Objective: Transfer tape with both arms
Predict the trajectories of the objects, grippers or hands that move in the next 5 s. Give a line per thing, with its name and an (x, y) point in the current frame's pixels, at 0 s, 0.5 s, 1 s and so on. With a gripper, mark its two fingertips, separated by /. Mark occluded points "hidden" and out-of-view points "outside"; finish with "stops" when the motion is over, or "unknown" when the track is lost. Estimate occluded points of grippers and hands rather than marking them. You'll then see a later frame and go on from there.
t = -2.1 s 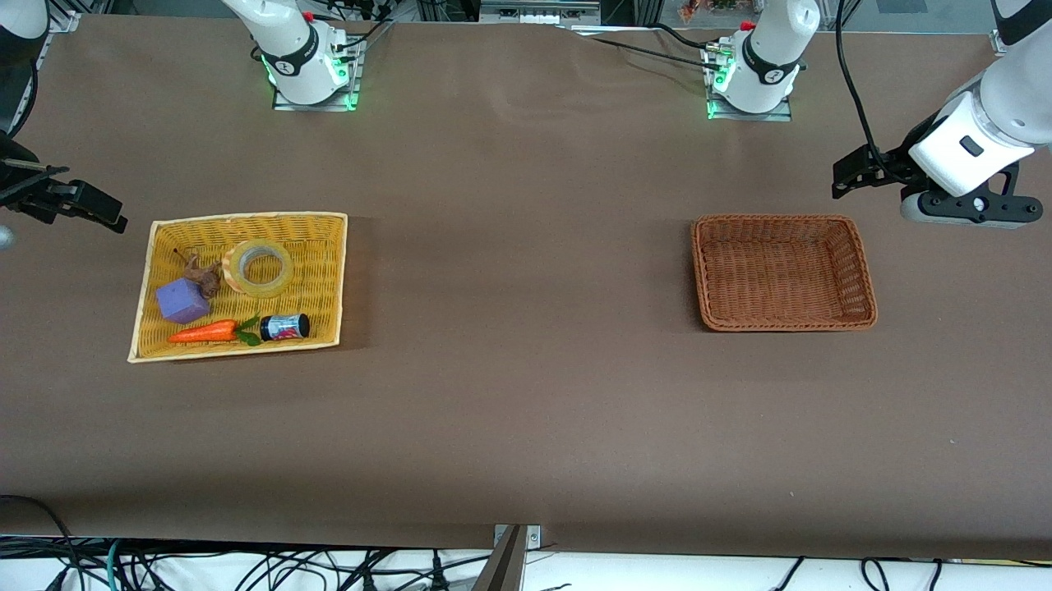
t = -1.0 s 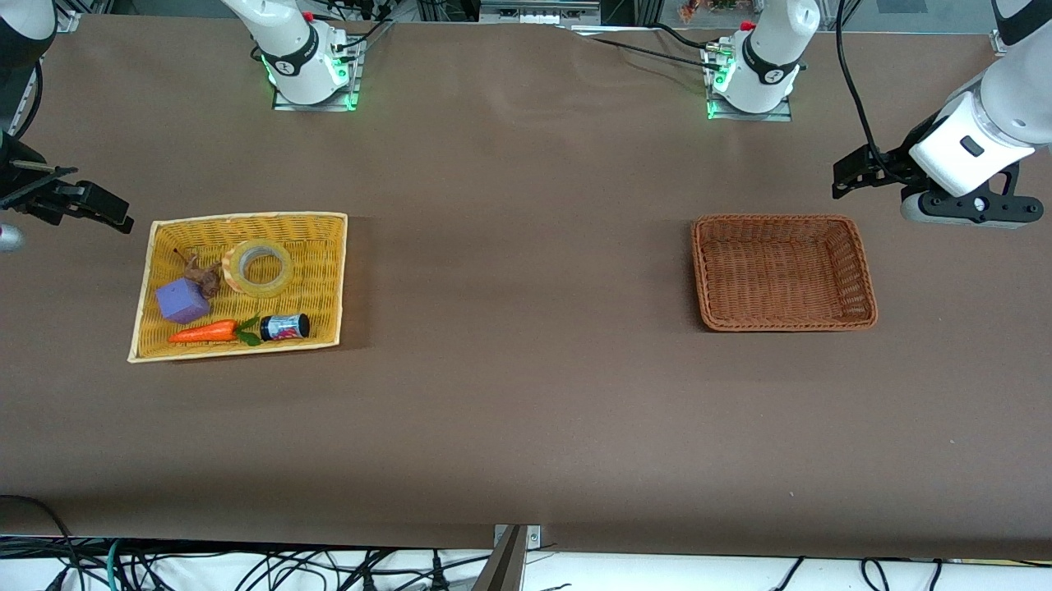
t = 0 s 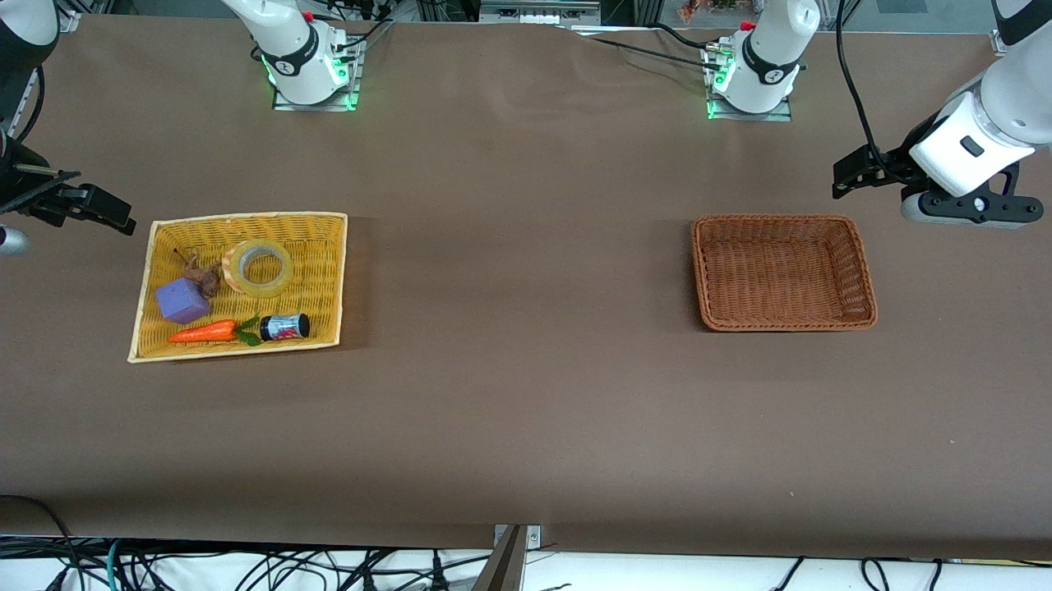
yellow tape roll: (258, 268) (258, 268) (258, 268) (258, 268) (258, 268) (258, 268) (258, 268) (255, 263) (265, 258) (373, 245) (476, 247)
robot's left gripper: (837, 191)/(900, 196) (830, 190)/(893, 196) (814, 183)/(879, 192) (819, 184)/(884, 192) (828, 187)/(892, 193) (832, 187)/(896, 193) (832, 187)/(896, 193) (832, 187)/(896, 193) (832, 187)/(896, 193) (833, 188)/(897, 194) (847, 189)/(910, 193)
robot's right gripper: (65, 221)/(129, 229) (79, 226)/(141, 233) (143, 253)/(196, 257) (195, 255)/(242, 256) (202, 261)/(248, 259) (213, 272)/(257, 270) (213, 275)/(244, 273) (226, 275)/(237, 274) (227, 261)/(239, 260) (344, 238)/(357, 240) (456, 237)/(467, 241)

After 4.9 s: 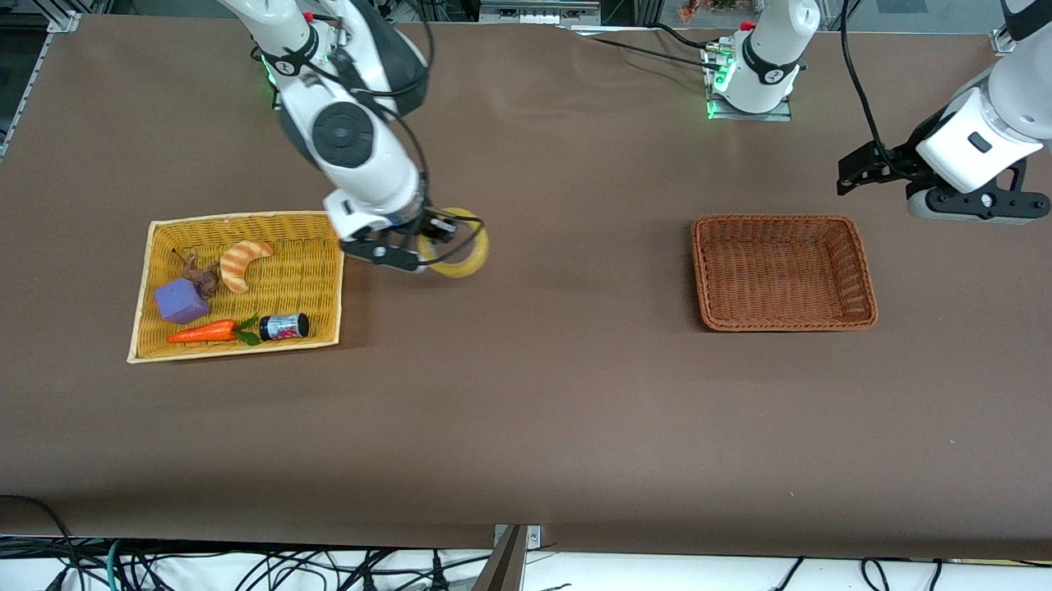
yellow tape roll: (454, 243) (520, 257) (526, 265) (529, 269) (527, 268) (525, 268) (524, 268) (524, 268) (526, 270) (529, 278) (571, 274)
robot's left gripper: (841, 188)/(905, 193) (858, 195)/(917, 196) (846, 197)/(907, 199) (807, 206)/(863, 209) (723, 221)/(773, 221) (631, 243)/(676, 238) (558, 247)/(601, 240) (536, 262)/(577, 254) (525, 264)/(563, 256) (543, 270)/(553, 268) (584, 270)/(595, 268)
robot's right gripper: (427, 236)/(438, 239) (500, 248)/(511, 252) (507, 255)/(517, 259) (495, 265)/(514, 272) (431, 279)/(478, 292) (252, 282)/(309, 288) (115, 277)/(175, 278) (41, 225)/(107, 230) (25, 187)/(89, 194) (28, 202)/(91, 208) (25, 204)/(89, 210)

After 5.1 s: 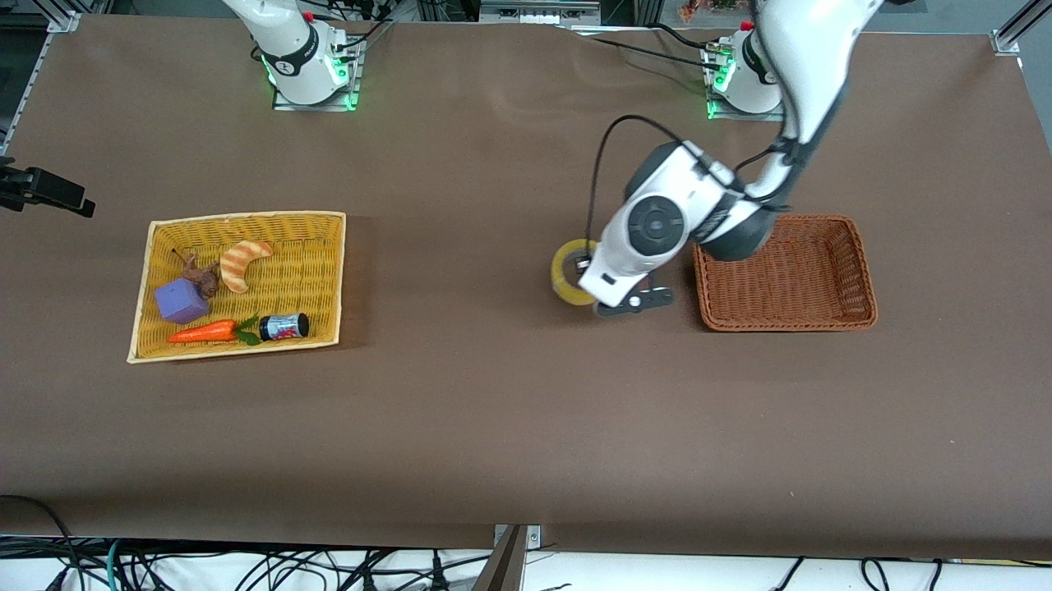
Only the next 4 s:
yellow tape roll: (580, 273) (692, 241) (774, 241) (770, 248) (765, 255) stops
robot's left gripper: (602, 266)/(613, 264) (714, 242)/(726, 243) (795, 243)/(806, 245) (789, 255)/(800, 257) (777, 263)/(798, 268) (792, 261)/(835, 268) (818, 231)/(872, 241) (825, 215)/(885, 224) (829, 209)/(889, 218)

